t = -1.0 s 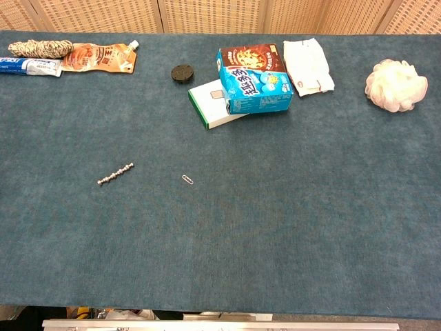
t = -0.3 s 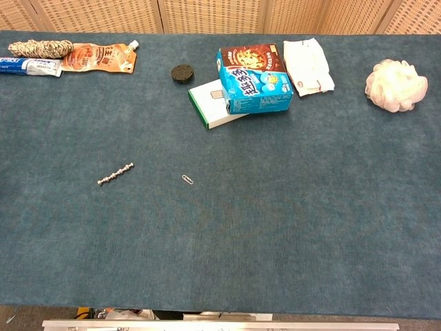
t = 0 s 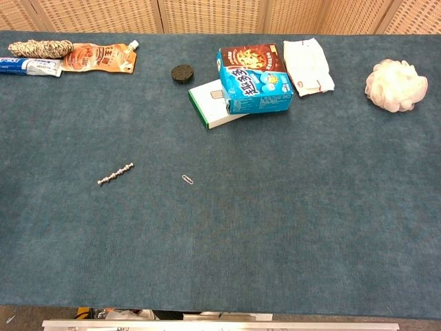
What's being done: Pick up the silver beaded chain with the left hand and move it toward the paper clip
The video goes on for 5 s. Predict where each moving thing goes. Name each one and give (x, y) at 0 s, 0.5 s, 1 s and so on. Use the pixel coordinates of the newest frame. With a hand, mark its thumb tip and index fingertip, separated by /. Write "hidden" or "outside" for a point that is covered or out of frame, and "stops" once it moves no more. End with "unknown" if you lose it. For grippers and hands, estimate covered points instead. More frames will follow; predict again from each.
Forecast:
silver beaded chain: (116, 174) (116, 174) (116, 174) (116, 174) (115, 173) (112, 168) (111, 162) stops
five-fingered robot hand: outside (29, 179)/(43, 141) (81, 183)/(91, 155) (105, 184)/(106, 163) (108, 180)/(107, 161) (102, 170)/(101, 152) (103, 163)/(103, 145) (111, 168)/(112, 154) (116, 166)/(117, 157) (118, 168)/(118, 159) (123, 167)/(122, 161)

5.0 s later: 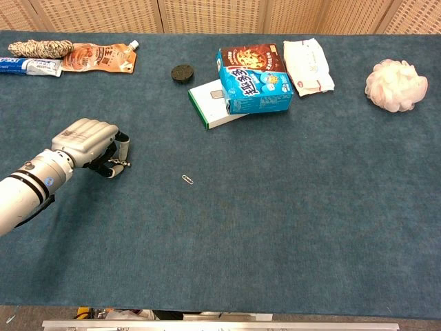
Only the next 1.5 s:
silver beaded chain: (114, 161) (111, 162) (112, 152) (139, 152)
five-fingered robot hand: (123, 167)/(122, 161) (121, 165)/(118, 160) (122, 155)/(120, 150) (148, 155)/(146, 150)

